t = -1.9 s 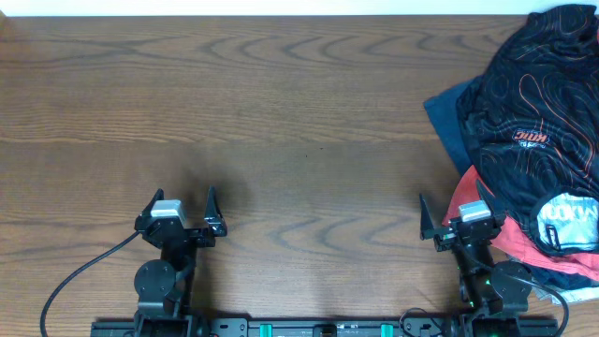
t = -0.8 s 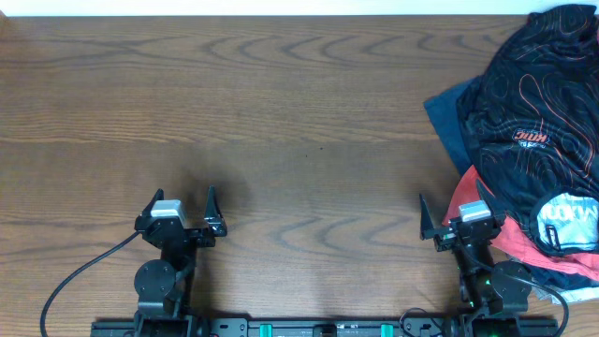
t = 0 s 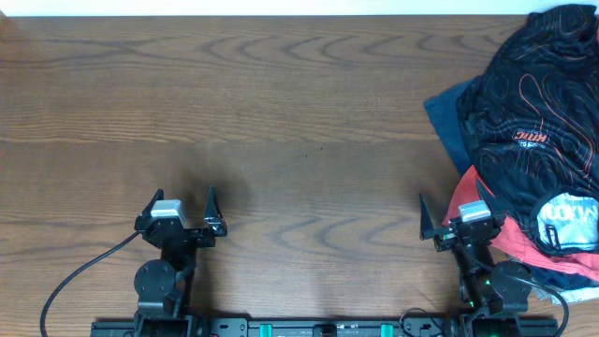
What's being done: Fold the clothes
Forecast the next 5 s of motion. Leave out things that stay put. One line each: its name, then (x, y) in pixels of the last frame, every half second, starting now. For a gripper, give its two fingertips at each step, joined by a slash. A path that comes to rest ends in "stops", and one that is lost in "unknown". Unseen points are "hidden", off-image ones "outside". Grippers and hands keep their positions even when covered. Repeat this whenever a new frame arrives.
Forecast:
black patterned jersey: (543, 126) (543, 126) (543, 126) (543, 126) (543, 126) (535, 119) (474, 130) (416, 152) (405, 156) (405, 156) (393, 155)
robot's left gripper: (167, 189)/(215, 188) (171, 194)/(219, 192) (166, 174)/(216, 170) (173, 177)/(221, 172) (173, 176)/(221, 172) (173, 176)/(221, 171) (173, 167)/(221, 163) (173, 166)/(221, 161) (216, 179)/(256, 170) (259, 198)/(295, 186) (282, 180)/(283, 180)
robot's right gripper: (421, 194)/(473, 181) (435, 187)/(488, 183) (452, 151)/(504, 154) (473, 172)/(498, 173) (492, 169)/(492, 169) (438, 127)/(438, 127) (310, 162)/(310, 162) (273, 174)/(309, 151) (418, 156)/(468, 158) (447, 165)/(498, 175) (445, 166)/(496, 176)

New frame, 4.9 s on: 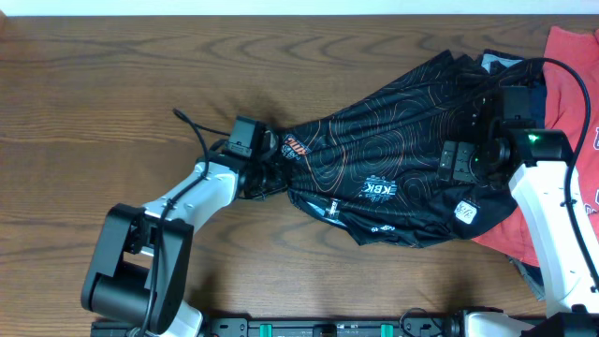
black patterned jersey: (405, 156) (345, 149) (297, 142) (293, 140) (293, 140) (291, 142) (286, 147) (282, 152) (277, 154) (266, 162) (265, 163)
robot's left gripper: (291, 183)/(292, 182) (163, 107)/(178, 96) (216, 192)/(251, 169) (254, 215)/(284, 196) (258, 218)/(285, 203) (264, 216)/(281, 208) (264, 231)/(265, 231) (191, 230)/(191, 229) (173, 231)/(174, 231) (158, 241)/(159, 241) (154, 240)/(155, 239)
robot's right gripper: (445, 166)/(496, 176) (445, 166)/(496, 176) (445, 166)/(496, 176) (445, 168)/(496, 178) (445, 171)/(496, 181) (445, 171)/(496, 181) (445, 172)/(496, 182) (436, 176)/(484, 187) (407, 185)/(440, 195) (377, 170)/(408, 169) (374, 169)/(400, 166)

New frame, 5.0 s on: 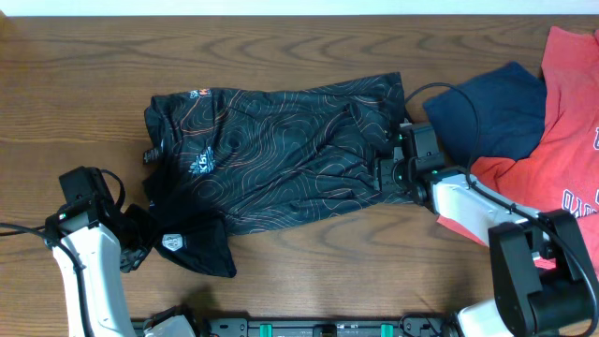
black patterned jersey: (265, 163) (267, 163) (268, 164) (268, 162) (268, 162) (268, 162) (268, 162) (269, 163) (283, 170) stops
robot's right gripper: (374, 169)/(400, 166) (390, 149)/(392, 149) (414, 129)/(414, 129) (397, 97)/(424, 99) (396, 168)/(438, 174) (400, 149)/(424, 154) (405, 159)/(419, 162) (411, 173)/(411, 173) (433, 212)/(434, 212) (426, 217)/(445, 221) (415, 196)/(434, 201)

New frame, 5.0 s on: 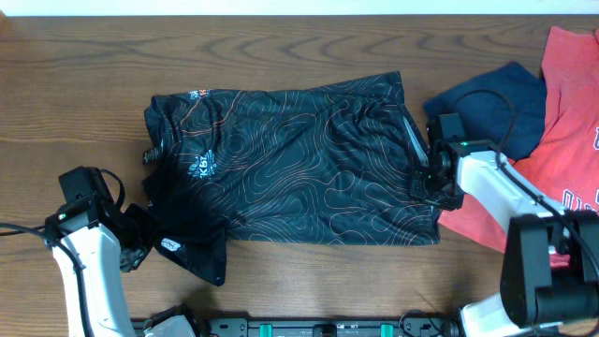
black patterned jersey: (285, 172) (285, 172) (285, 172) (285, 172) (285, 172) (284, 170) (277, 157) (277, 145) (288, 145) (297, 151) (291, 122)
robot's left gripper: (154, 240)/(155, 239) (154, 240)/(155, 239) (154, 240)/(155, 239) (154, 240)/(155, 239) (154, 240)/(155, 239) (154, 240)/(155, 239) (163, 235)/(164, 234) (132, 184)/(133, 183) (94, 144)/(95, 143) (56, 108)/(57, 107) (79, 30)/(80, 29)
robot's right gripper: (415, 196)/(434, 201) (422, 202)/(427, 203) (421, 206)/(430, 208) (421, 207)/(429, 209) (418, 204)/(428, 207) (419, 207)/(424, 208) (423, 199)/(423, 199) (464, 134)/(464, 134) (517, 108)/(517, 108) (581, 71)/(581, 71) (488, 27)/(488, 27)

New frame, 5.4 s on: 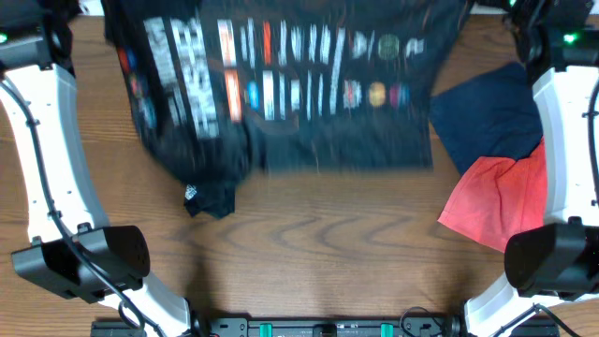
black patterned jersey: (281, 82) (256, 27) (288, 81) (297, 124) (295, 126) (294, 128) (293, 126) stops
robot's left gripper: outside outside (133, 109)/(134, 108) (168, 205)/(169, 205) (160, 228)/(161, 227) (157, 174)/(157, 174) (162, 153)/(163, 152) (160, 161)/(180, 142) (200, 177)/(226, 165) (215, 186)/(236, 183) (224, 192)/(225, 192)
robot's right gripper: outside outside (485, 115)/(485, 115) (450, 199)/(450, 199) (457, 197)/(457, 197) (446, 155)/(446, 155) (441, 124)/(441, 124) (427, 127)/(450, 134) (426, 157)/(444, 163) (426, 163)/(442, 168) (427, 163)/(442, 168)

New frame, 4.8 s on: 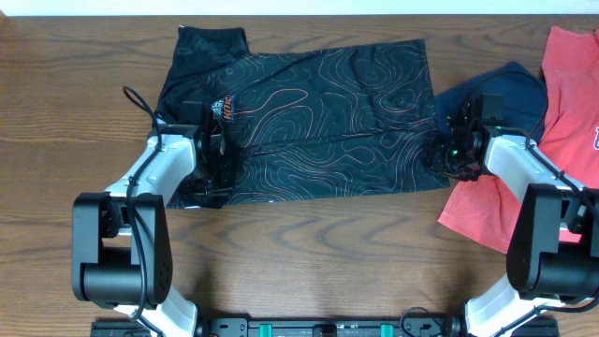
black patterned jersey: (292, 124) (292, 124) (292, 124) (292, 124) (292, 124) (292, 124) (292, 124) (292, 124) (292, 125) (291, 152) (291, 166)
robot's left gripper: (220, 192)/(229, 191) (224, 191)/(227, 190) (223, 178)/(234, 177) (237, 180)/(238, 180) (227, 171)/(229, 171) (228, 167)/(229, 167) (203, 168)/(226, 167) (146, 187)/(176, 171) (171, 192)/(173, 191) (174, 236)/(175, 236) (142, 239)/(175, 214)
robot's right gripper: (426, 163)/(442, 168) (427, 163)/(442, 168) (427, 163)/(442, 168) (426, 163)/(442, 168) (426, 163)/(442, 168) (426, 163)/(442, 168) (424, 162)/(443, 168) (425, 162)/(447, 169) (436, 169)/(441, 170) (442, 214)/(442, 214) (441, 187)/(464, 196)

